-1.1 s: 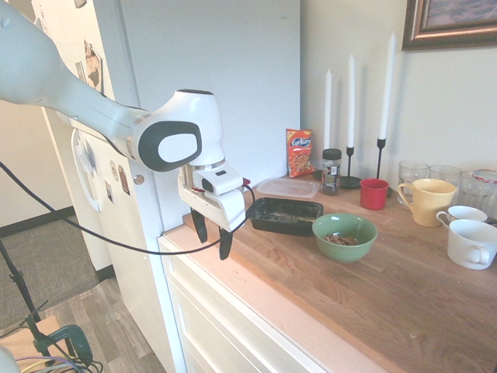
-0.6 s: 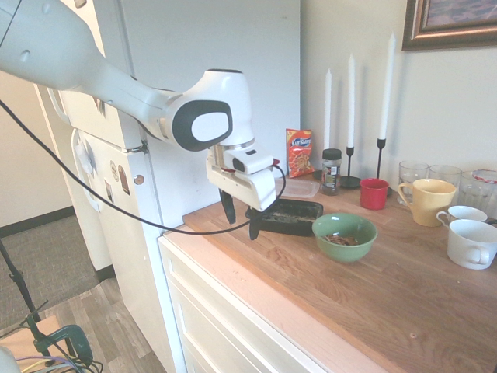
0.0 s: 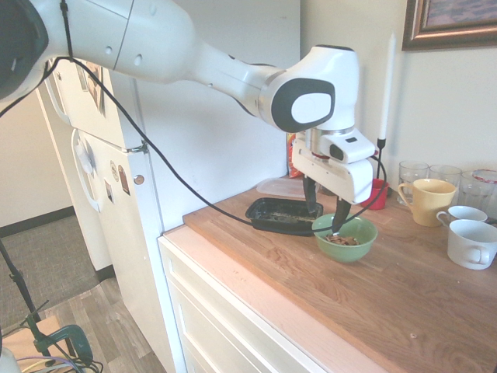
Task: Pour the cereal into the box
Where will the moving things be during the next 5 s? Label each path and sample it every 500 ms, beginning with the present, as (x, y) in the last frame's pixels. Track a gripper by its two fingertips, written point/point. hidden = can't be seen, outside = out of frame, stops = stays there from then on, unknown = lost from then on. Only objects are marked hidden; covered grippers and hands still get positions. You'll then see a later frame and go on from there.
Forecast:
green bowl: (345, 236) (345, 236) (345, 236) (345, 236) (344, 235) (342, 233) (338, 226) (326, 204) (313, 188) (310, 184) (307, 187)
robot gripper: (312, 214)/(335, 233) (340, 236)/(363, 258) (348, 243)/(366, 264) (350, 247)/(363, 265) (352, 248)/(361, 263) (353, 244)/(359, 254) (351, 235)/(356, 242) (339, 205)/(346, 212) (325, 184)/(332, 189) (321, 176)/(327, 179) (316, 175)/(322, 177)

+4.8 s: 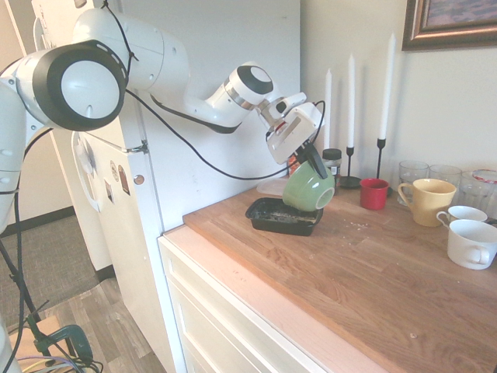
green bowl: (308, 186) (304, 188) (300, 187) (288, 183) (281, 179) (285, 174) (300, 194) (318, 210) (346, 233) (366, 251) (368, 252)
robot gripper: (318, 176)/(325, 179) (312, 174)/(318, 176) (306, 170)/(311, 170) (289, 162)/(295, 161) (284, 158)/(289, 158) (293, 162)/(299, 165) (313, 196)/(318, 201) (330, 223)/(336, 231) (356, 249)/(362, 259) (375, 267)/(381, 277) (377, 265)/(384, 279)

